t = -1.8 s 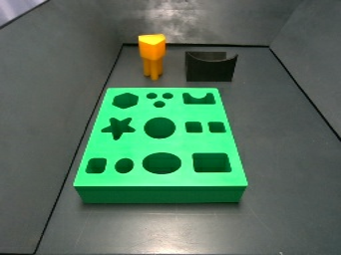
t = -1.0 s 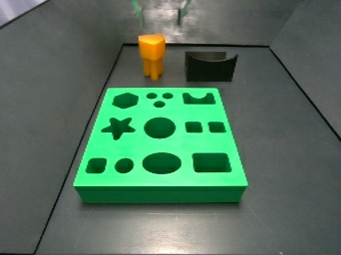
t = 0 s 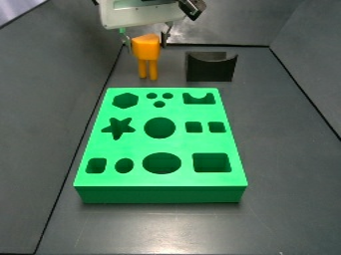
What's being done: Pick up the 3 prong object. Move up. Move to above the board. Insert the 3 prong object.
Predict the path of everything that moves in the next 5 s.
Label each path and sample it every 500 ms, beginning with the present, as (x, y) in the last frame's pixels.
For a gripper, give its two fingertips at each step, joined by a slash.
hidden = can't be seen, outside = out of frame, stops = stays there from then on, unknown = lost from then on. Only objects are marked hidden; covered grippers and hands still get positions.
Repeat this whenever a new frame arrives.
orange three-prong peg: (147, 54) (147, 54) (148, 54) (149, 55) (149, 56) (149, 36) (149, 17) (147, 1) hidden hidden hidden
gripper: (163, 48)/(134, 53) (162, 50)/(134, 57) (154, 52)/(142, 56) (155, 53)/(143, 57) (155, 53)/(143, 57) (155, 35)/(142, 39) (156, 17)/(142, 21) outside outside outside outside

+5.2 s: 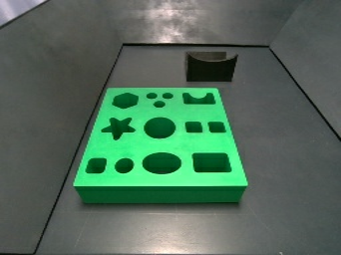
orange three-prong peg: hidden hidden hidden hidden hidden (150, 1) (149, 2) (148, 3) (147, 5) (155, 14) (166, 29)
gripper: outside outside outside outside outside outside outside outside outside (174, 3)/outside (181, 28)/(157, 24)

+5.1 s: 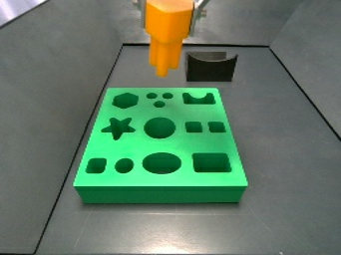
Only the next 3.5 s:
orange three-prong peg: (168, 32) (171, 40) (170, 49) (167, 59) (164, 68) (162, 69) (162, 69) (159, 76)
gripper: (182, 32)/(158, 29) (185, 39)/(162, 36) (182, 57)/(161, 56) (179, 65)/(158, 64) (176, 70)/(156, 68) (174, 69)/(154, 67) (174, 69)/(154, 67) (172, 75)/(152, 73)

